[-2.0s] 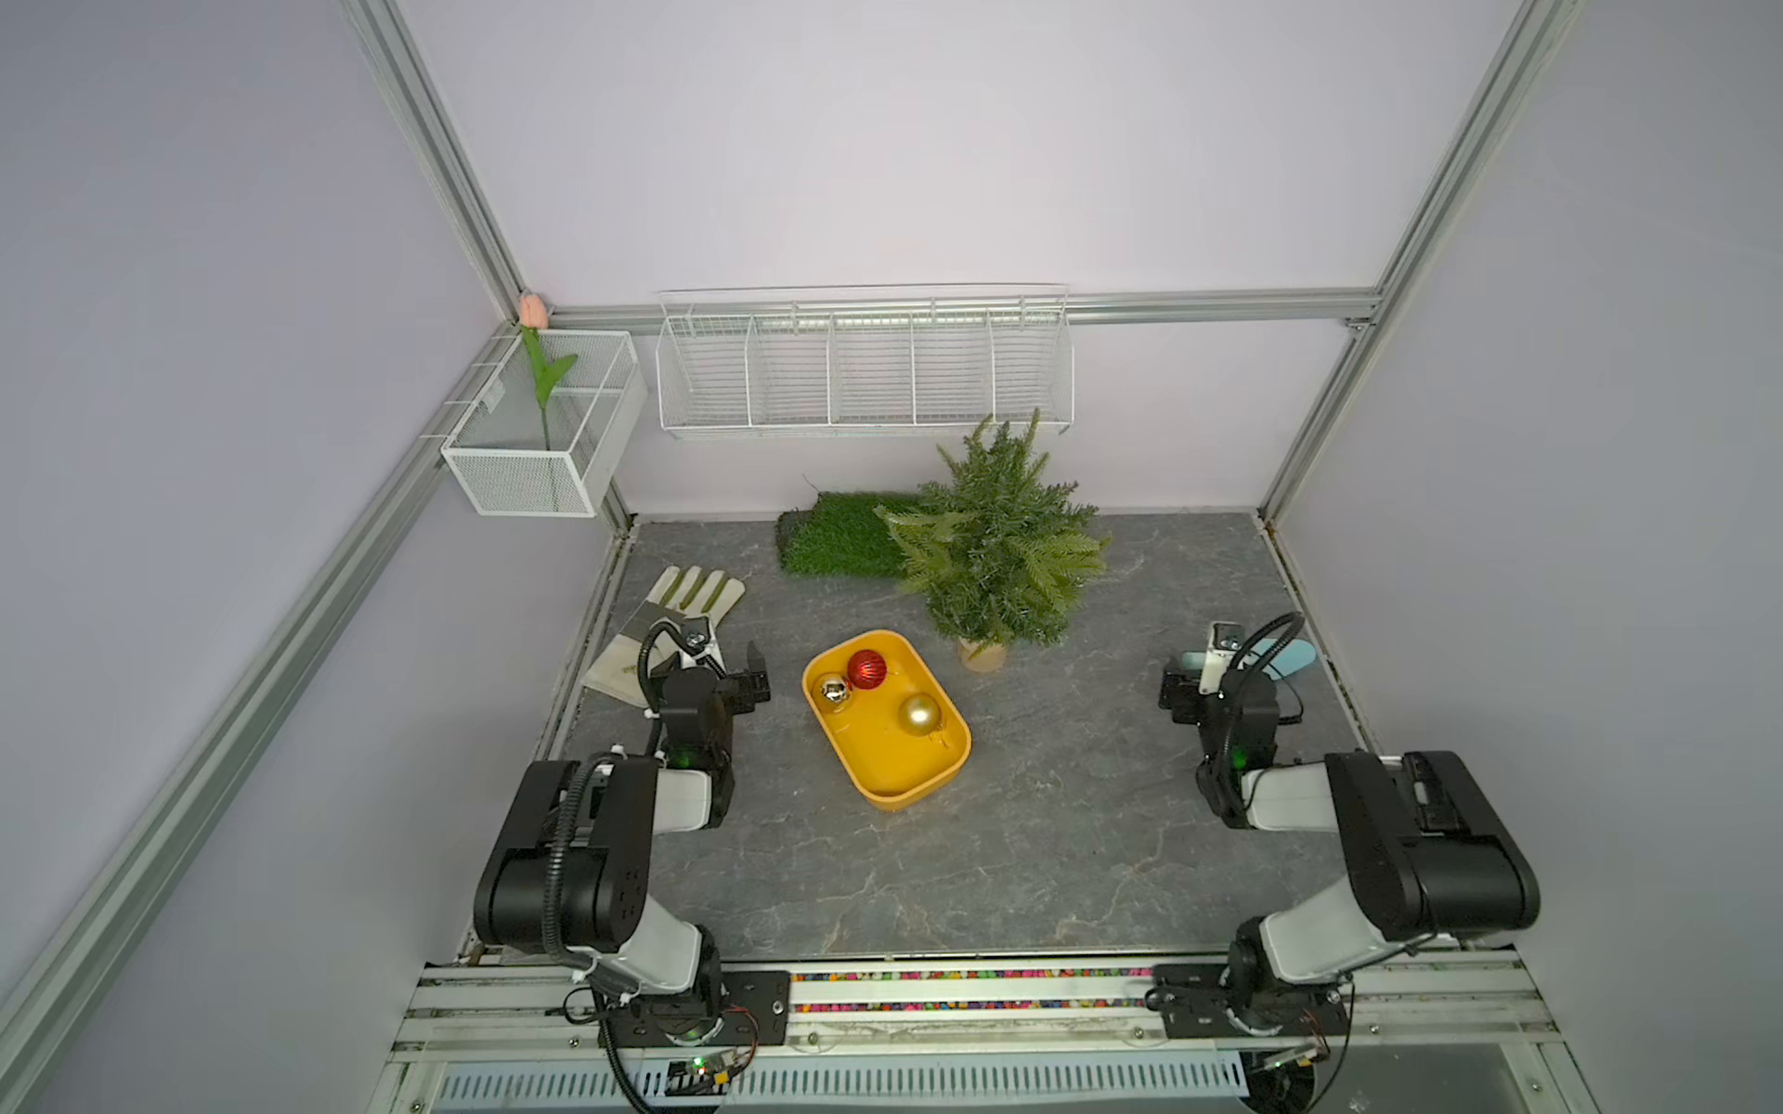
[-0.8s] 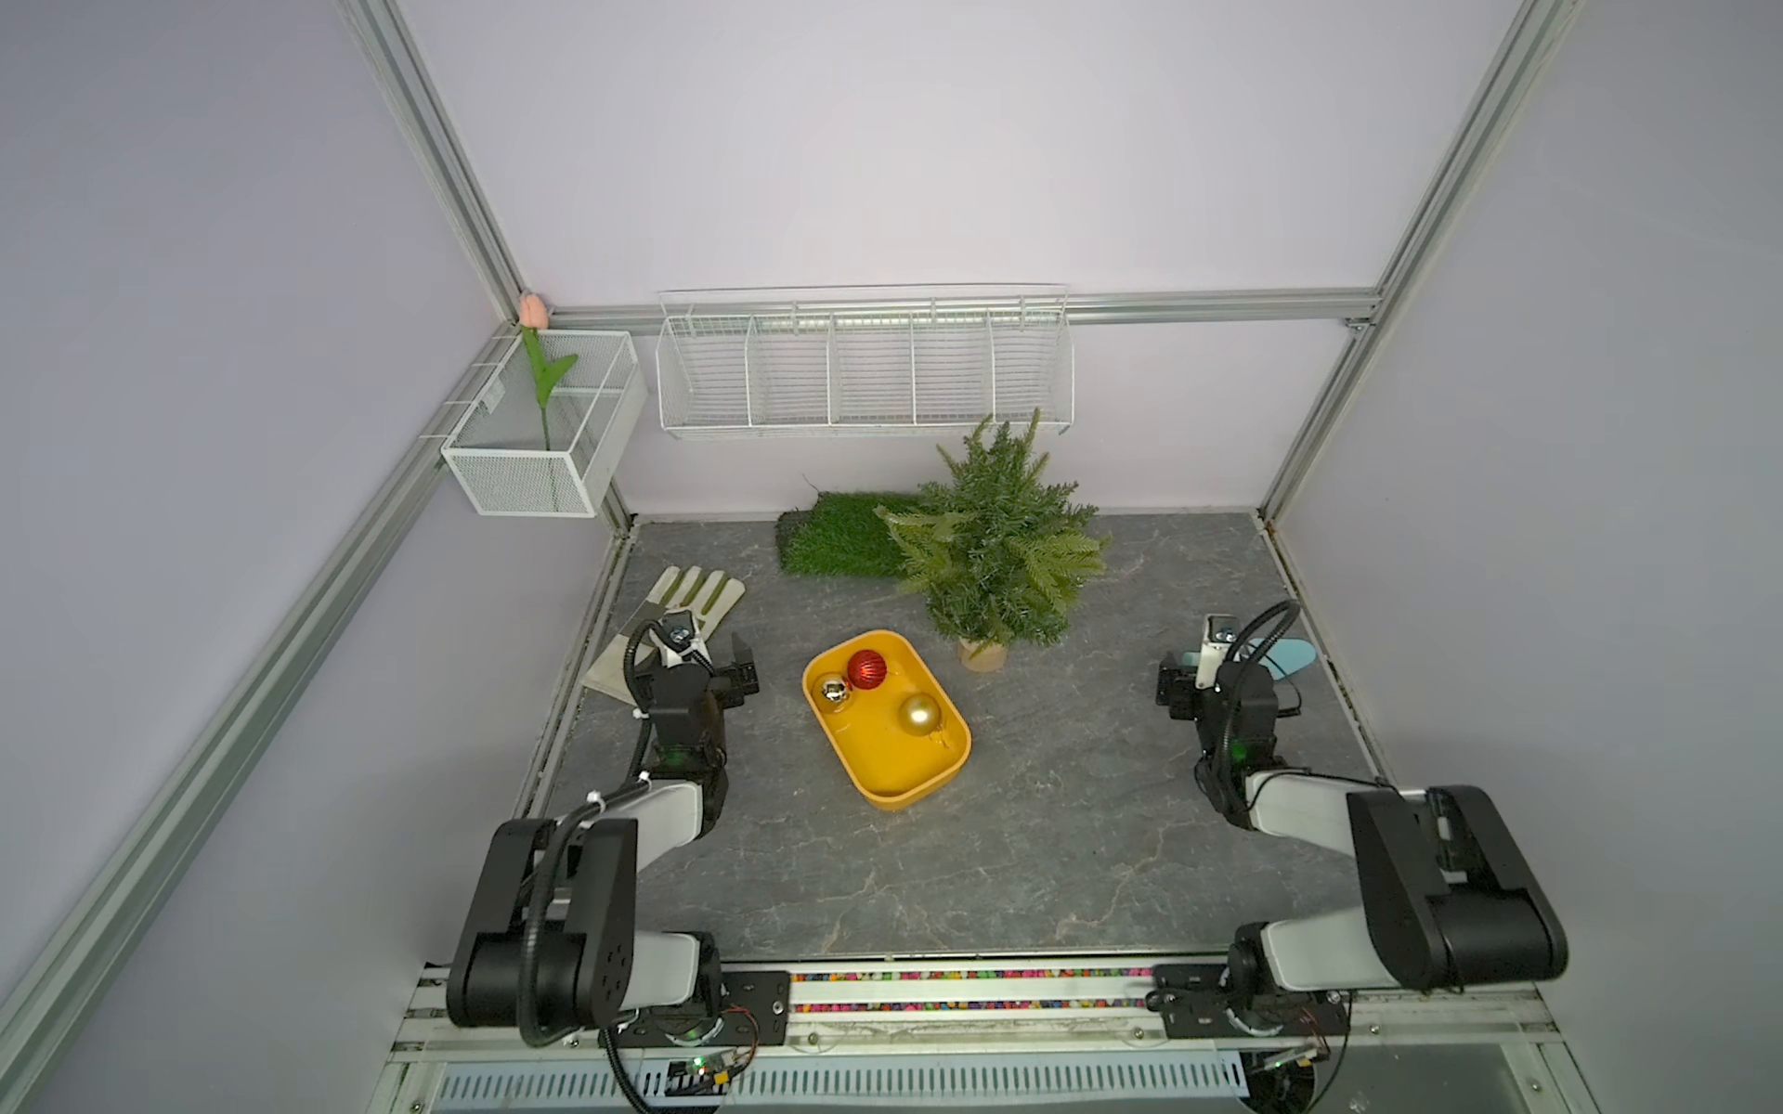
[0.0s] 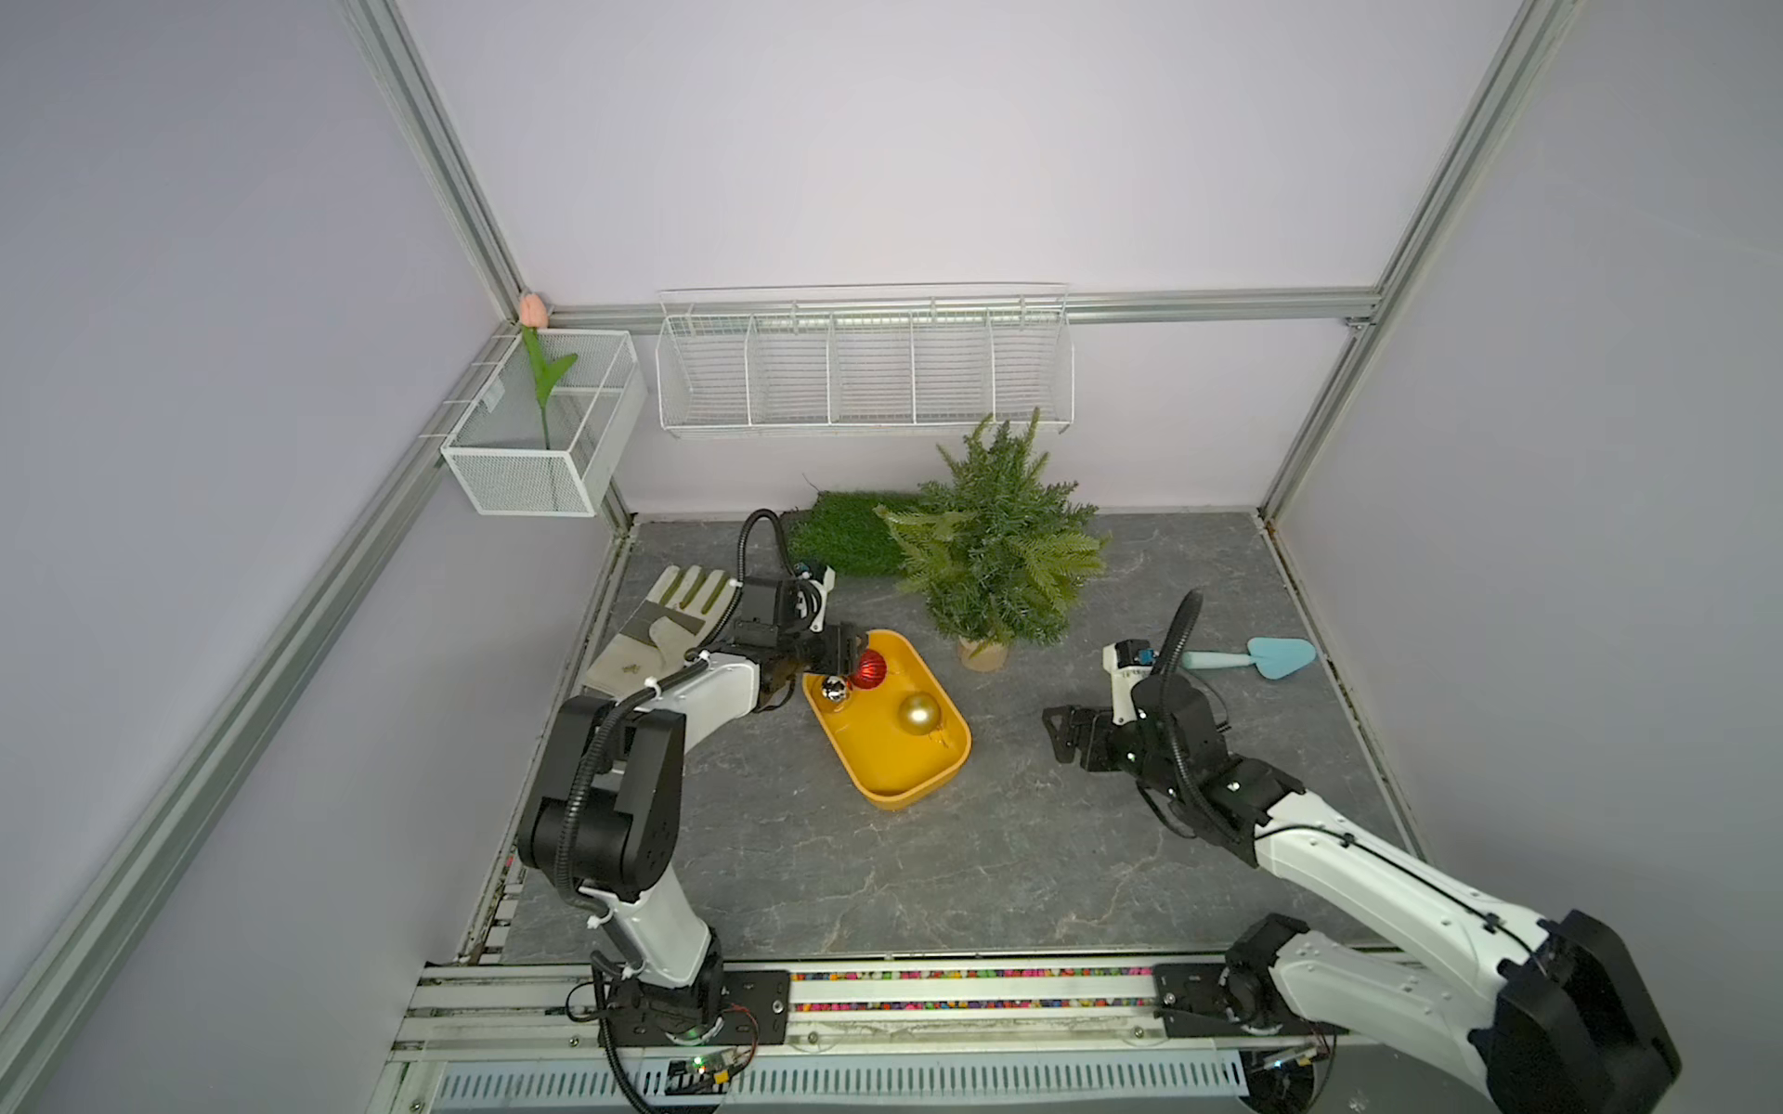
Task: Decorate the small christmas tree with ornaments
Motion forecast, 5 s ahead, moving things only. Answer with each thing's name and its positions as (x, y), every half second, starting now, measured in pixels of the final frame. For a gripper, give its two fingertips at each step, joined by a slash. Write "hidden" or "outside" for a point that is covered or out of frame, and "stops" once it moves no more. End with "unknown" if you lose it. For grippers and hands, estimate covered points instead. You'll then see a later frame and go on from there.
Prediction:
yellow plastic tray: (886, 719) (922, 741) (970, 779) (1017, 816) stops
gold ball ornament: (919, 713) (950, 732) (988, 760) (1025, 791) (1022, 785) (1022, 783) hidden hidden (1056, 716) (1017, 685) (1007, 668)
red ball ornament: (866, 668) (891, 696) (918, 748) (947, 799) stops
small silver ball ornament: (833, 691) (858, 719) (905, 784) (950, 847) stops
robot's left gripper: (829, 638)/(867, 641) (857, 687)/(885, 687) (881, 748)/(911, 749) (917, 819)/(949, 826) (922, 826)/(957, 831) (863, 770)/(911, 775) (837, 748)/(886, 752) (840, 739)/(888, 742) (892, 680)/(934, 700) (978, 651)/(1013, 744) (998, 638)/(1027, 727)
robot's right gripper: (1045, 713)/(1101, 715) (1009, 729)/(1062, 730) (1018, 760)/(1057, 761) (1069, 769)/(1105, 768) (1053, 740)/(1097, 736) (1036, 746)/(1088, 744) (993, 786)/(1052, 776) (1001, 773)/(1045, 765) (1043, 719)/(1077, 713) (1017, 682)/(1017, 676) (1018, 659)/(995, 661)

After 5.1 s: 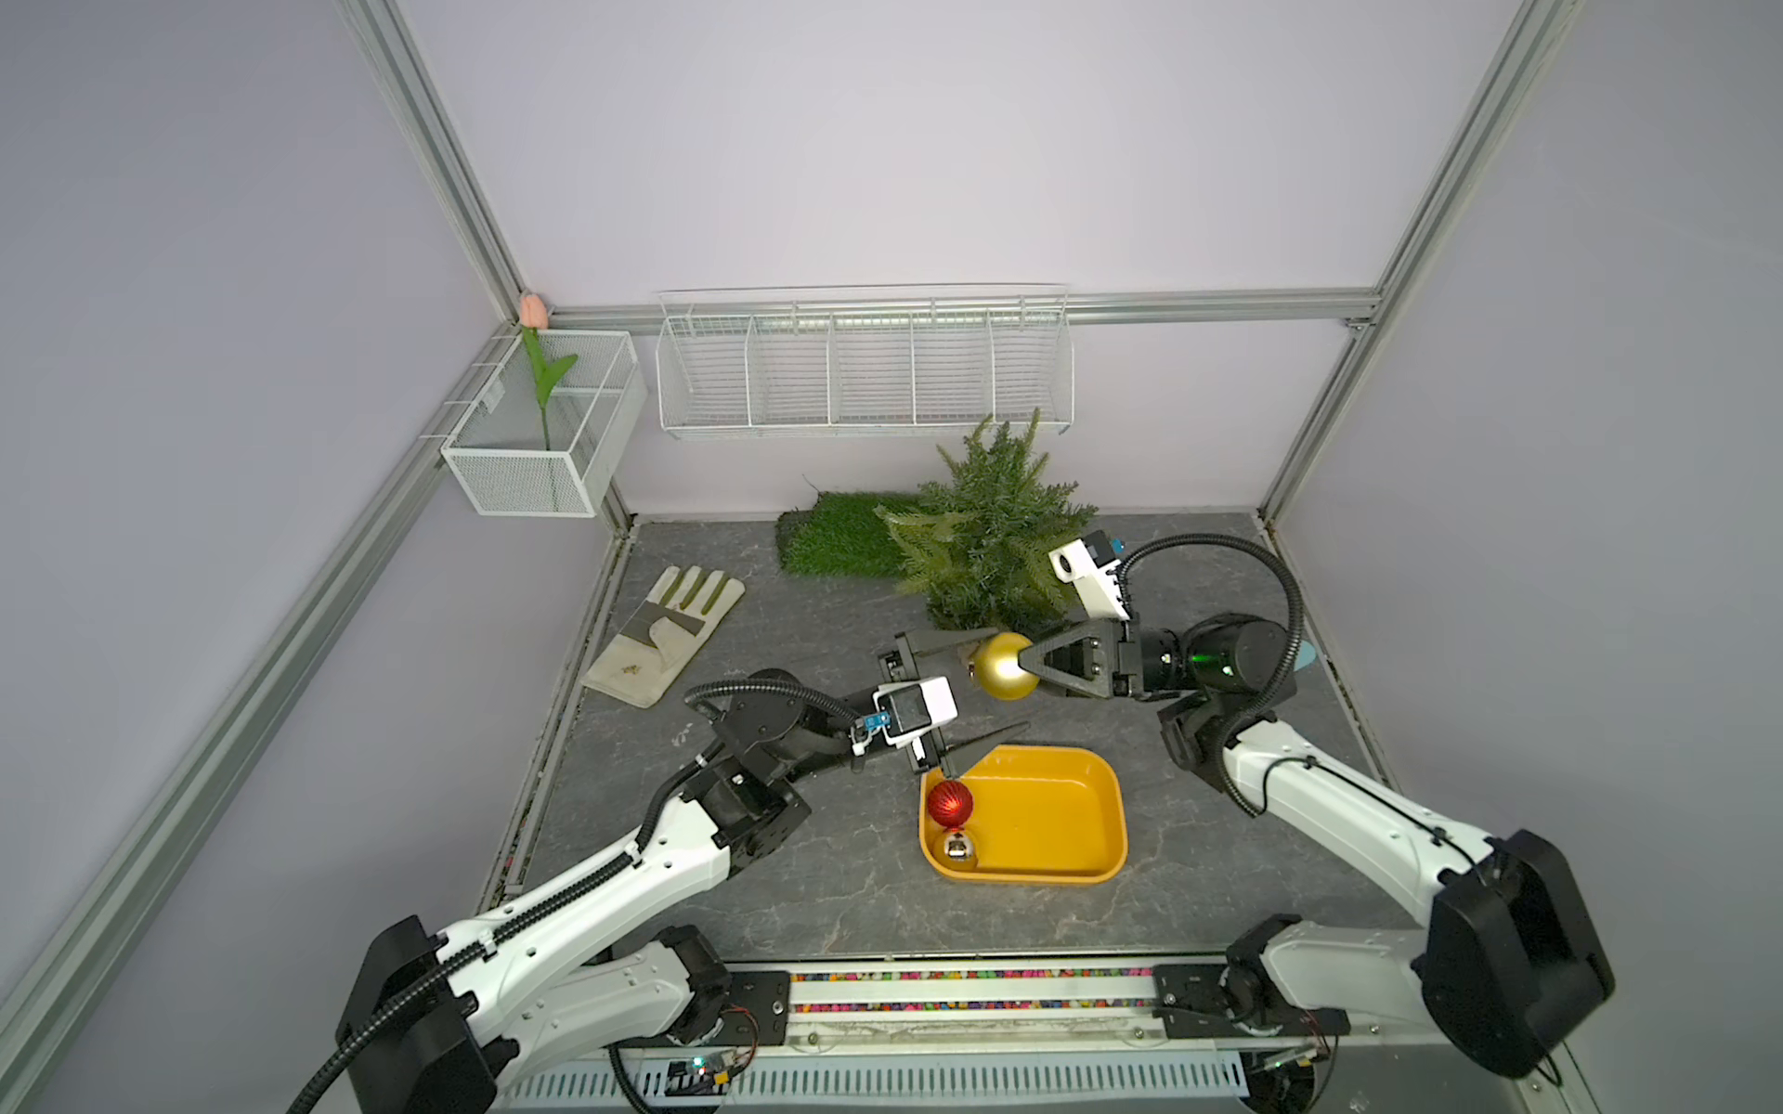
gold ball ornament: (1006, 666) (1014, 677) (1022, 702) (1020, 724) (1014, 696) (1026, 686) (1053, 655) (1095, 634) (1101, 641) stops
robot's left gripper: (998, 637)/(1026, 724) (1006, 642)/(1027, 714) (1016, 670)/(1029, 729) (1007, 690)/(1016, 744) (1010, 671)/(1022, 726) (1010, 669)/(1023, 725) (988, 630)/(1019, 711) (1005, 605)/(1033, 665) (1031, 631)/(1041, 659) stops
robot's right gripper: (1020, 658)/(994, 660) (1026, 665)/(997, 668) (1027, 669)/(998, 668) (1001, 711)/(1020, 692) (999, 725)/(1018, 715) (1003, 706)/(1016, 700) (1041, 669)/(1052, 664) (1092, 645)/(1093, 629) (1097, 658)/(1094, 638) stops

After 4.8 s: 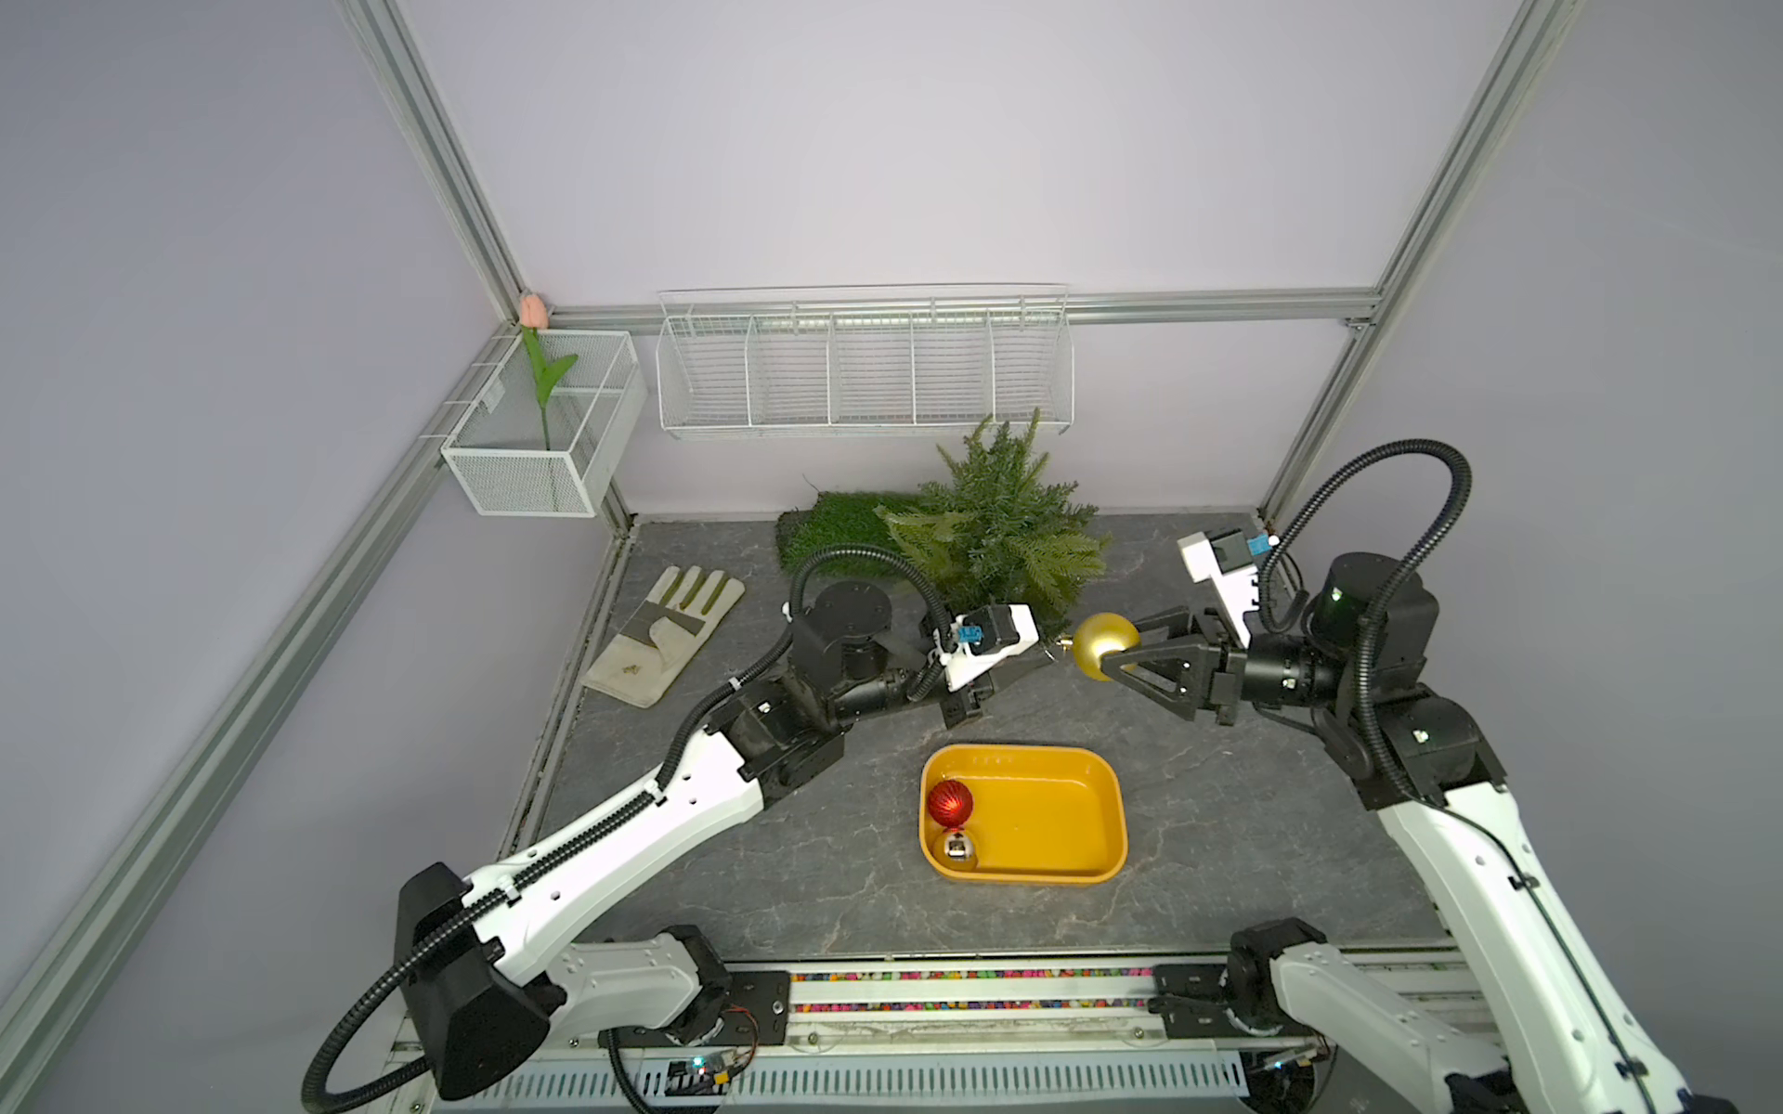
gold ball ornament: (1106, 646) (1116, 640) (1125, 632) (1130, 629) (1131, 629) (1134, 628) (1142, 608) (1153, 581) (1154, 570) stops
robot's left gripper: (1039, 632)/(1048, 661) (1048, 623)/(1055, 644) (1061, 622)/(1064, 629) (1060, 607)/(1069, 642) (1066, 611)/(1073, 638) (1071, 618)/(1073, 626) (1095, 585)/(1096, 590) (1102, 575)/(1103, 579) stops
robot's right gripper: (1102, 663)/(1100, 642) (1106, 659)/(1105, 638) (1122, 645)/(1124, 627) (1125, 642)/(1128, 625) (1125, 644)/(1128, 626) (1125, 644)/(1128, 627) (1126, 616)/(1139, 605) (1142, 584)/(1159, 579) (1138, 576)/(1156, 572) stops

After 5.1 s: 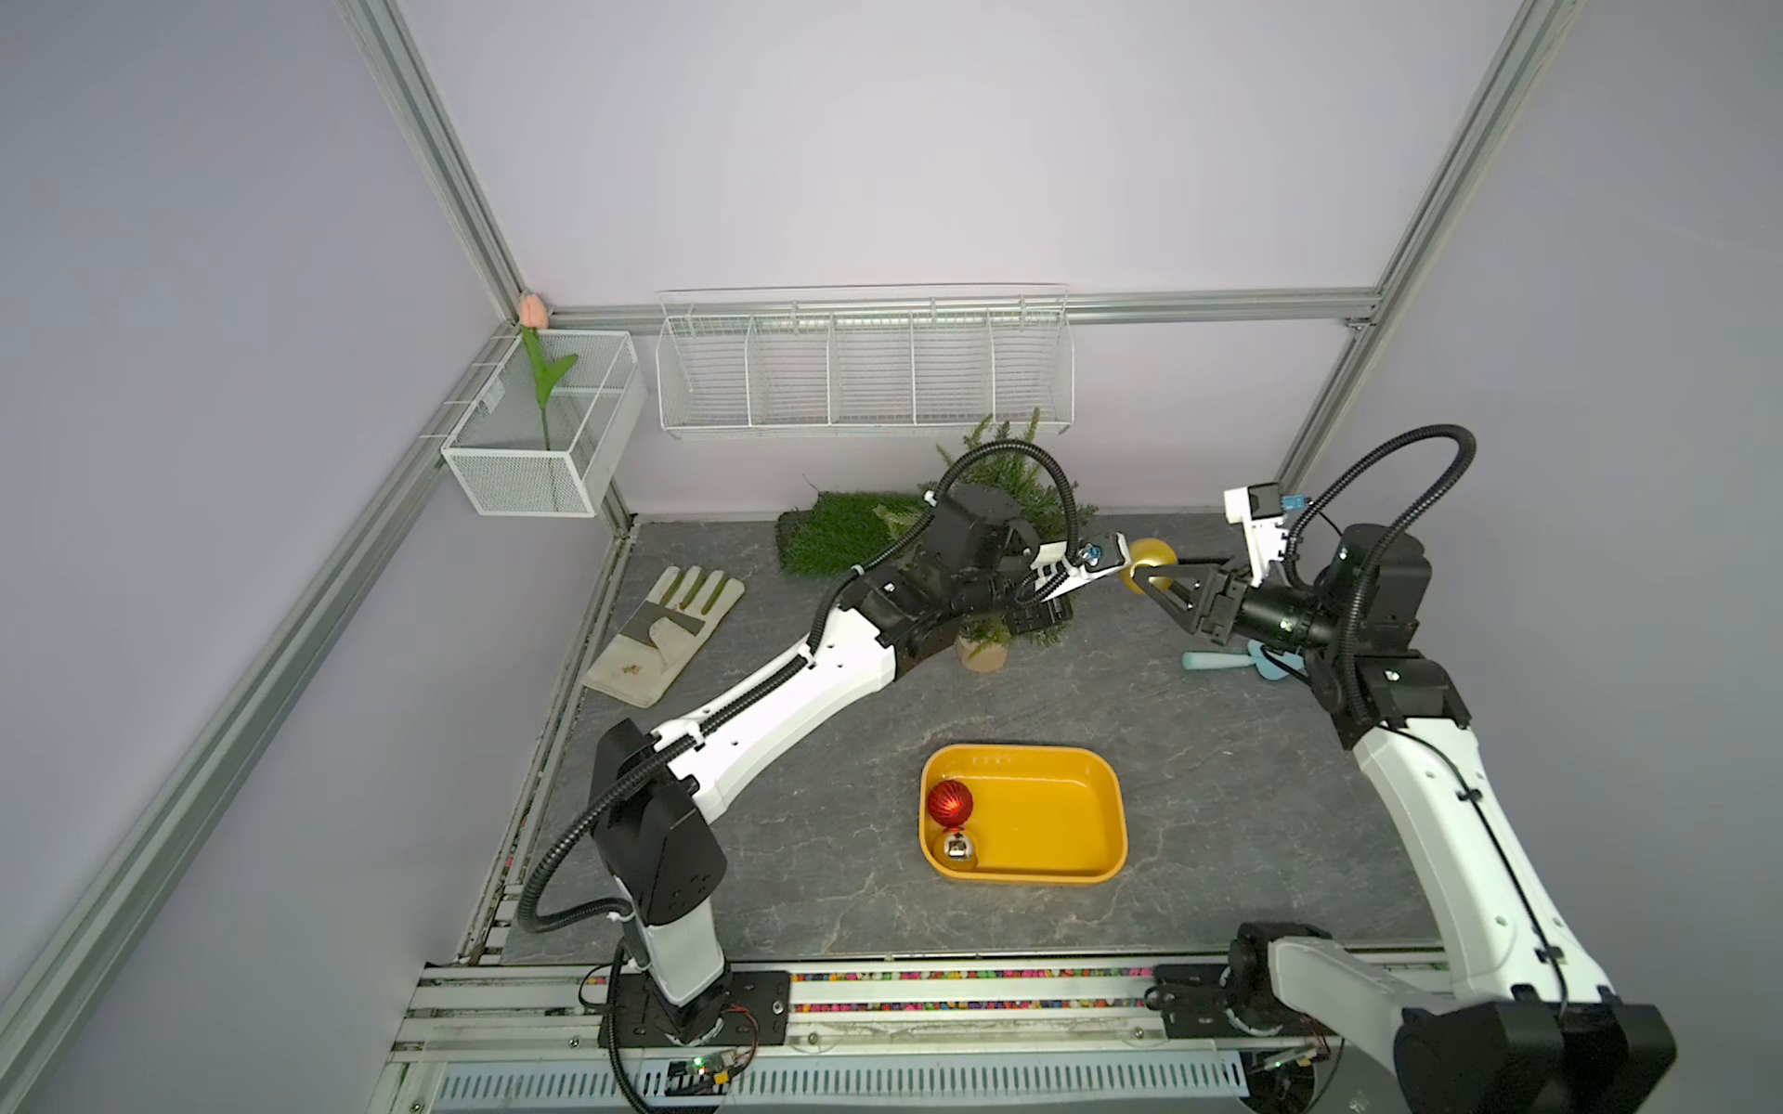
gold ball ornament: (1151, 565) (1148, 568) (1148, 568) (1142, 573) (1142, 581) (1128, 591) (1113, 595) (1099, 598) (1087, 602) stops
robot's left gripper: (1089, 571)/(1090, 573) (1092, 556)/(1093, 559) (1091, 561)/(1092, 564) (1088, 561)/(1089, 564) (1090, 566)/(1091, 569) (1085, 568)/(1086, 570) (1073, 556)/(1073, 559) (1074, 556)/(1075, 558) (1058, 553)/(1066, 571) (940, 537)/(971, 566) (880, 590)/(915, 611)
robot's right gripper: (1135, 573)/(1149, 567) (1133, 573)/(1149, 569) (1132, 573)/(1148, 570) (1127, 577)/(1143, 574) (1127, 589)/(1143, 586) (1114, 597)/(1130, 592) (1111, 599)/(1130, 597) (1107, 602)/(1140, 596) (1125, 609)/(1161, 603) (1058, 708)/(1086, 679) (958, 828)/(987, 795)

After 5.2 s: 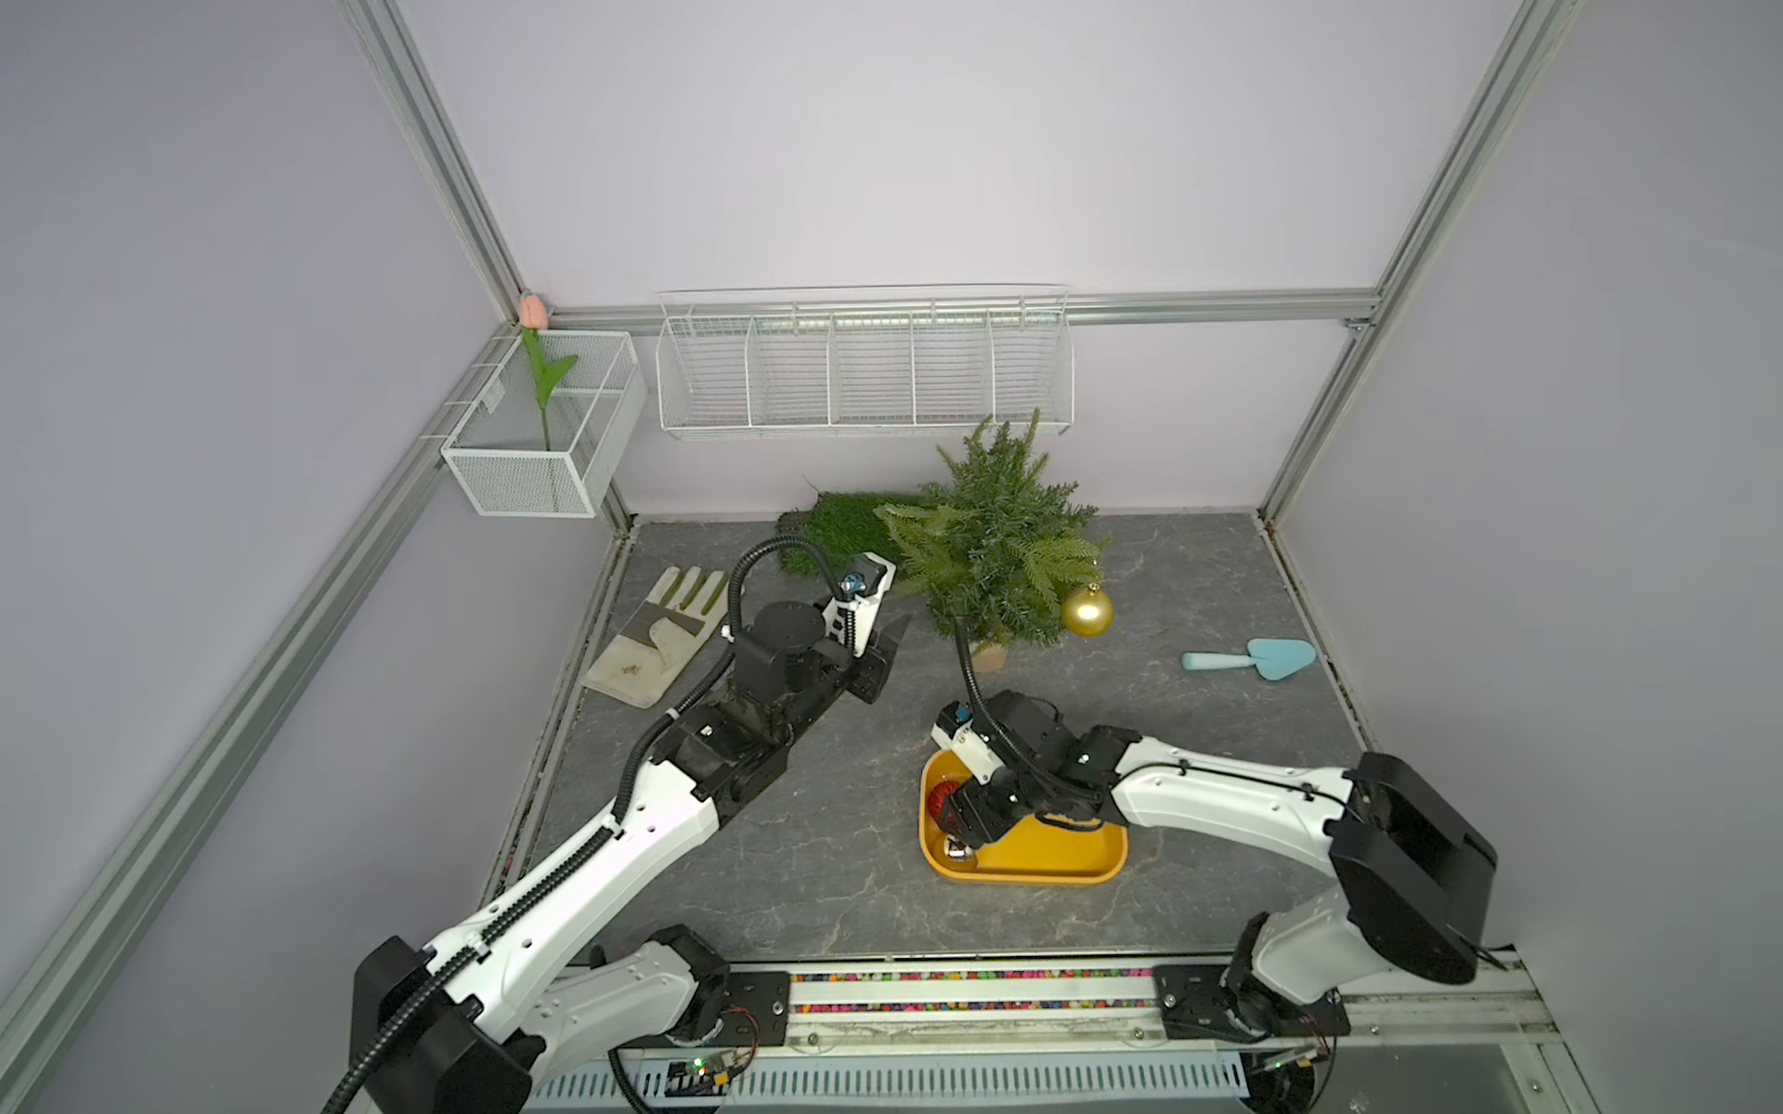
red ball ornament: (950, 802) hidden hidden (1063, 621) (1088, 578) (1091, 588) (1088, 529) (1077, 457) (1060, 434) (1045, 434) (1045, 448)
robot's left gripper: (869, 597)/(905, 618) (863, 600)/(900, 622) (881, 584)/(918, 609) (926, 555)/(958, 600) (990, 533)/(1008, 599) (1026, 520)/(1030, 594) (1005, 498)/(1022, 561) (945, 525)/(976, 575) stops
robot's right gripper: (938, 823)/(972, 797) (930, 802)/(962, 784) (982, 739)/(1011, 714) (1056, 633)/(1075, 604) (1087, 588)/(1079, 555) (1102, 609)/(1079, 572) (1087, 549)/(1087, 512) (1069, 468)/(1077, 441) (1051, 435)/(1057, 411) (1041, 446)/(1045, 423) (1044, 461)/(1047, 439)

